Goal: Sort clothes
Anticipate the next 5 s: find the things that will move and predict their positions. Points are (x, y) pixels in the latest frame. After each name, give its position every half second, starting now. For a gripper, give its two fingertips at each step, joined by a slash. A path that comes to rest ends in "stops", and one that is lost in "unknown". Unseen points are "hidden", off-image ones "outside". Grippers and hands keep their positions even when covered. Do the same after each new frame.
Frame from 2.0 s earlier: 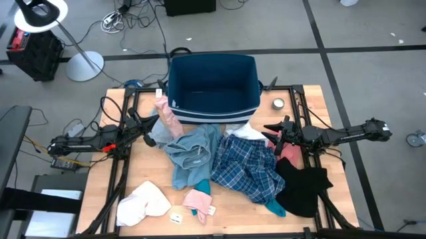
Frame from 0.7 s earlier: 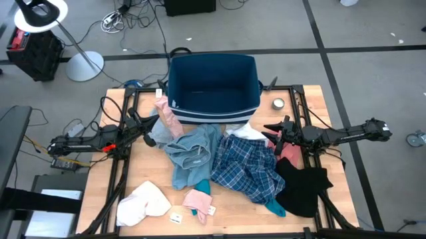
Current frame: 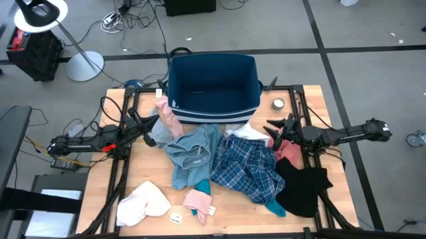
blue plaid shorts: (247, 167) (247, 167) (247, 167) (247, 167) (247, 168) (246, 168) (245, 169) (248, 158) (248, 146) (243, 131) (238, 117)
teal sock: (270, 202) (270, 202) (270, 202) (270, 202) (270, 202) (270, 202) (270, 202) (268, 194) (265, 184) (265, 181) (265, 177)
robot's right gripper: (263, 127)/(266, 121) (261, 134)/(263, 128) (264, 136)/(266, 130) (255, 143)/(257, 136) (248, 154)/(250, 144) (243, 161)/(243, 151) (243, 157)/(243, 156) (253, 143)/(253, 143) (257, 136)/(257, 135) (256, 129)/(256, 128) (258, 102)/(258, 101)

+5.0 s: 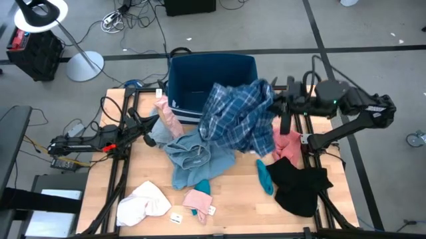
blue plaid shorts: (238, 117) (224, 78) (210, 71) (211, 90) (211, 102) stops
robot's right gripper: (258, 102)/(258, 101) (243, 63)/(244, 62) (223, 60)/(224, 59) (214, 86)/(214, 86) (213, 106)/(214, 105) (211, 112)/(215, 108) (215, 91)/(219, 85) (239, 85)/(243, 76) (264, 117)/(267, 108) (266, 150)/(270, 143) (262, 163)/(267, 155)

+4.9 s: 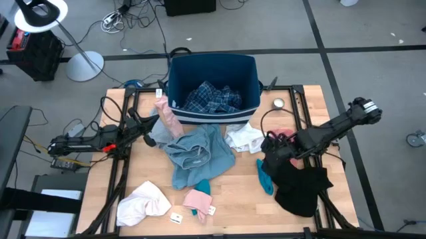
teal sock: (265, 177) (265, 177) (264, 178) (266, 165) (260, 136) (242, 104) (217, 88) (213, 96) hidden hidden (212, 98)
robot's right gripper: (263, 161)/(267, 153) (260, 168)/(264, 160) (261, 170)/(263, 166) (264, 157)/(264, 156) (259, 126)/(259, 126) (239, 93)/(240, 93) (214, 78)/(215, 78) (210, 89)/(210, 88) (212, 100)/(212, 99) (210, 96)/(213, 92) (211, 77)/(215, 72)

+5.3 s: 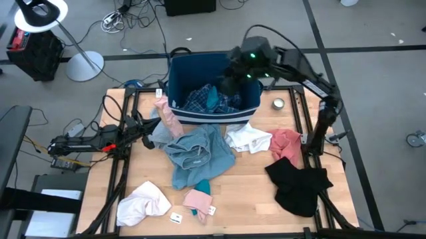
robot's left gripper: (161, 119)/(161, 119) (161, 119)/(161, 120) (163, 126)/(163, 127) (164, 126)/(164, 129) (165, 130)/(165, 135) (170, 136)/(170, 141) (187, 145)/(187, 151) (194, 162)/(193, 167) (192, 163)/(192, 169) (194, 162)/(194, 162) (197, 152)/(197, 152)
robot's right gripper: (216, 79)/(220, 73) (236, 99)/(240, 90) (249, 130)/(254, 122) (253, 153)/(259, 147) (253, 164)/(258, 159) (253, 165)/(258, 159) (253, 166)/(258, 161) (253, 166)/(258, 161) (252, 167)/(257, 162) (249, 161)/(255, 156) (249, 162)/(255, 156)

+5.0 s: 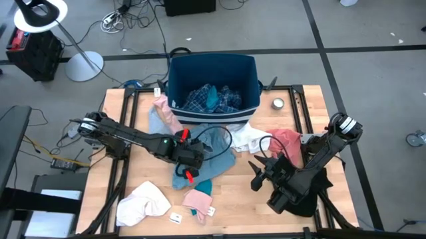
robot's left gripper: (197, 152)/(197, 152) (194, 152)/(194, 154) (191, 152)/(193, 159) (199, 157)/(200, 164) (196, 155)/(197, 162) (198, 155)/(199, 163) (196, 153)/(199, 166) (185, 154)/(190, 166) (191, 153)/(194, 166) (182, 142)/(184, 154) (183, 141)/(184, 144)

